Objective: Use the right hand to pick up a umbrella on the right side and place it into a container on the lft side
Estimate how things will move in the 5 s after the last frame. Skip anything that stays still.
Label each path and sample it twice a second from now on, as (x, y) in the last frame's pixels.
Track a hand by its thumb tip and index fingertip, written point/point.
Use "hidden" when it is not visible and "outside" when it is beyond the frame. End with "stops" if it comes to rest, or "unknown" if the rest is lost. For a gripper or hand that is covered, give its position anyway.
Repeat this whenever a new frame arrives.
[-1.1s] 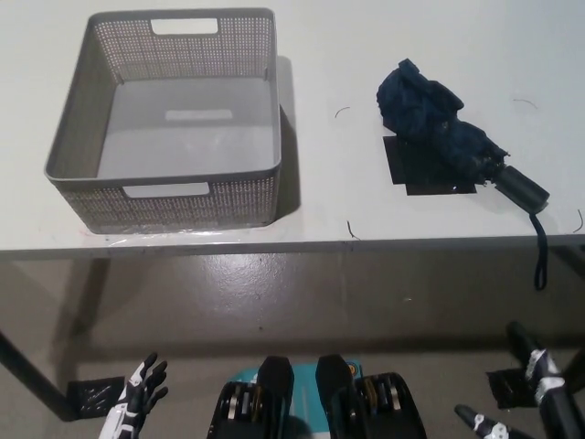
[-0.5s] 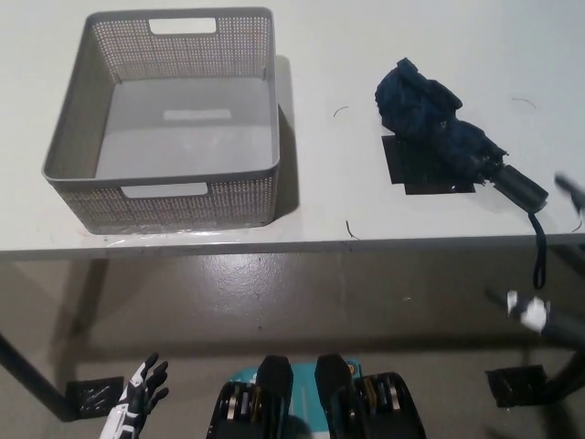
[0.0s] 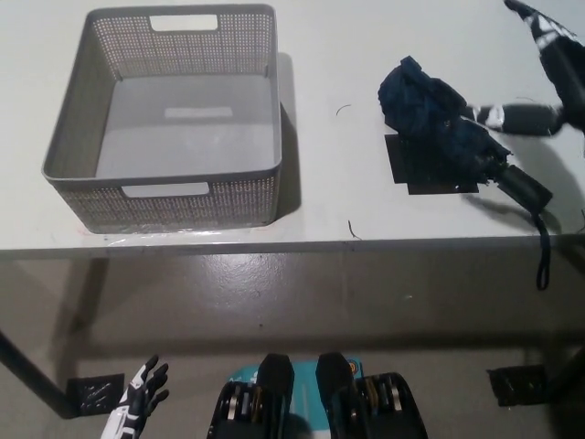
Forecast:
navy folded umbrella: (454, 135) (454, 135) (454, 135) (454, 134) (449, 128) (471, 110) (463, 95) (423, 53) (346, 9) (233, 7) (155, 20)
left robot hand: (141, 391)/(155, 358) (145, 394)/(160, 362) (159, 402)/(175, 372) (167, 399)/(181, 369) (168, 398)/(182, 368) (167, 397)/(181, 367) (165, 399)/(180, 369) (165, 402)/(179, 372) (168, 408)/(182, 378) (179, 417)/(194, 387) (202, 420)/(218, 391)
right robot hand: (462, 112)/(507, 3) (459, 109)/(493, 37) (462, 150)/(496, 95) (450, 175)/(483, 121) (463, 164)/(489, 120) (472, 142)/(500, 110) (460, 123)/(493, 99) (419, 82)/(452, 56) (344, 35)/(377, 7) (232, 30)/(262, 1) (158, 41)/(183, 0)

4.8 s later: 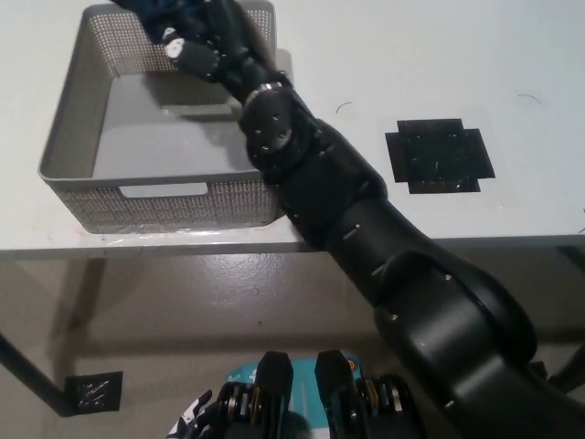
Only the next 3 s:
navy folded umbrella: (166, 11) (133, 37) (170, 125) stops
left robot hand: (196, 422)/(210, 392) (216, 416)/(232, 387) (221, 412)/(239, 383) (221, 412)/(238, 382) (220, 417)/(237, 387) (212, 420)/(229, 391) (196, 423)/(214, 394)
right robot hand: (167, 33)/(191, 0) (139, 57)/(166, 1) (165, 78)/(194, 12) (197, 60)/(240, 18) (333, 161)/(391, 106) (439, 310)/(481, 234) (460, 437)/(477, 379)

